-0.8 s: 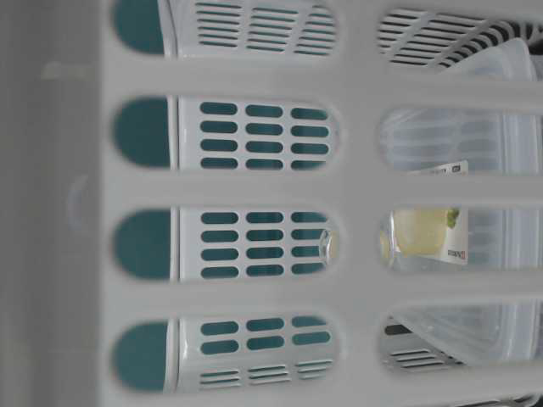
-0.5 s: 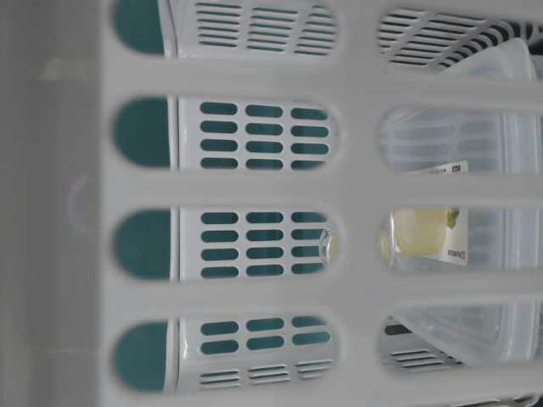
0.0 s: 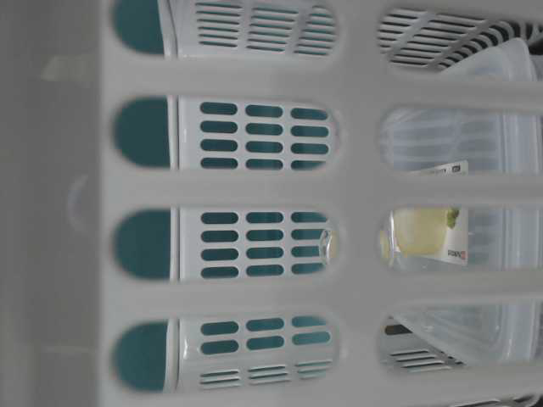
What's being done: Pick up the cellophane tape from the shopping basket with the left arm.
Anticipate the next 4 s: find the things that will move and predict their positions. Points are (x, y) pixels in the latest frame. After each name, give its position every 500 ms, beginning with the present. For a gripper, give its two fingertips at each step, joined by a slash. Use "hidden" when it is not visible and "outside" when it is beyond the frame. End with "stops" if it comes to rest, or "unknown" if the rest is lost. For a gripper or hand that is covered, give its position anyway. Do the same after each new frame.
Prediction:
yellowish cellophane tape roll: (421, 219) (421, 219) (421, 219) (421, 219) (427, 219) (323, 205) hidden hidden (102, 202)
black and white robot gripper: outside (190, 273)/(187, 284) (302, 229)/(306, 244) (409, 225)/(410, 225) (454, 226)/(450, 219) (343, 211)/(337, 204) outside outside outside

